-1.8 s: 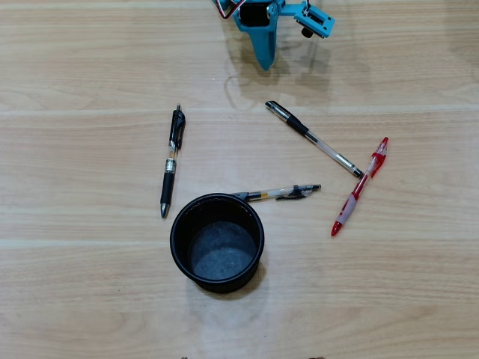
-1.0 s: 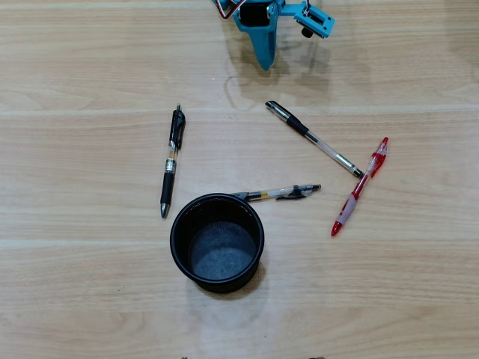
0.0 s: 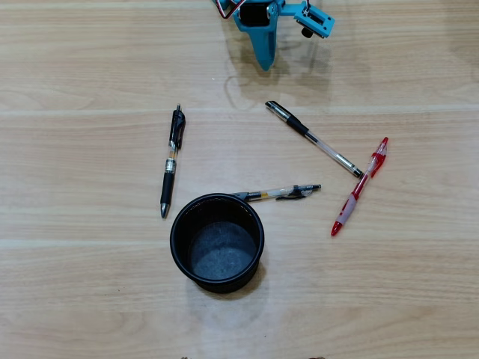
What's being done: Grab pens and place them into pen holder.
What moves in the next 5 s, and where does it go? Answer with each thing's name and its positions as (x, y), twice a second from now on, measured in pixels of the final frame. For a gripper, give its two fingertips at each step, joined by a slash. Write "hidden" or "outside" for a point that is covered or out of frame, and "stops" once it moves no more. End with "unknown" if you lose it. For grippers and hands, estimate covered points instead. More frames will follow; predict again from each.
black retractable pen with silver tip: (171, 161) (171, 161) (171, 161) (171, 161) (171, 161) (176, 159) (172, 152) (165, 165) (207, 209) (226, 249) (222, 253)
clear pen with grey grip: (268, 194) (268, 194) (268, 194) (268, 194) (268, 194) (271, 194) (281, 192) stops
gripper: (276, 71)/(270, 71) (265, 69)/(259, 69) (206, 115)/(194, 86) (198, 143)/(190, 113) (198, 151)/(192, 123) (193, 158)/(190, 148) (182, 155)/(182, 152) (114, 184)/(113, 182) (217, 264)/(216, 264) (227, 269)/(226, 267) (229, 267)/(219, 265)

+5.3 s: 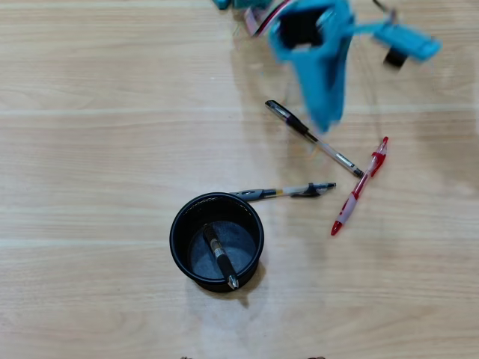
clear pen with black cap: (314, 139) (314, 139) (316, 138) (317, 136) (311, 142) (269, 177) (228, 212) (206, 243) (212, 268) (213, 273) (213, 273)
gripper: (353, 123)/(332, 126) (340, 81)/(313, 80) (319, 120)/(294, 113) (309, 137)/(304, 135) (320, 140)/(316, 138) (244, 167)/(242, 169) (218, 233)/(217, 234) (193, 219)/(191, 224) (343, 178)/(337, 180) (326, 149)/(307, 154) (302, 196)/(284, 200)

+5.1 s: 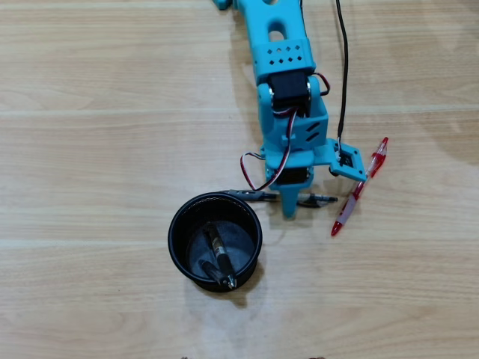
clear pen with grey grip: (280, 197) (273, 183) (275, 174) (243, 209) (221, 253) (214, 254) (213, 259) (210, 254) stops
gripper: (297, 200)/(280, 203) (291, 187)/(287, 188) (291, 153)/(285, 152) (246, 212)/(242, 212) (219, 260)/(216, 259) (217, 262)/(214, 261) (219, 261)/(215, 260) (335, 199)/(325, 202) (401, 114)/(369, 127) (362, 138)/(342, 152) (384, 157)/(364, 173)

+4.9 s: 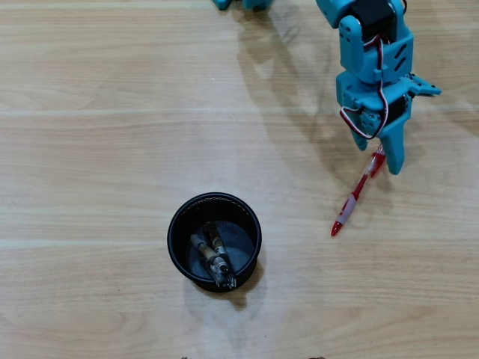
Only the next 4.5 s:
red pen: (360, 186) (363, 189) (366, 184) (340, 178) (286, 199) (233, 220) (225, 243) (219, 242) stops
gripper: (385, 152)/(364, 168) (380, 177)/(364, 191) (382, 177)/(379, 180) (409, 151)/(405, 154) (254, 172)/(249, 171) (233, 224)/(230, 224) (231, 258)/(227, 256) (239, 201)/(230, 201) (272, 86)/(253, 88) (268, 69)/(251, 72)

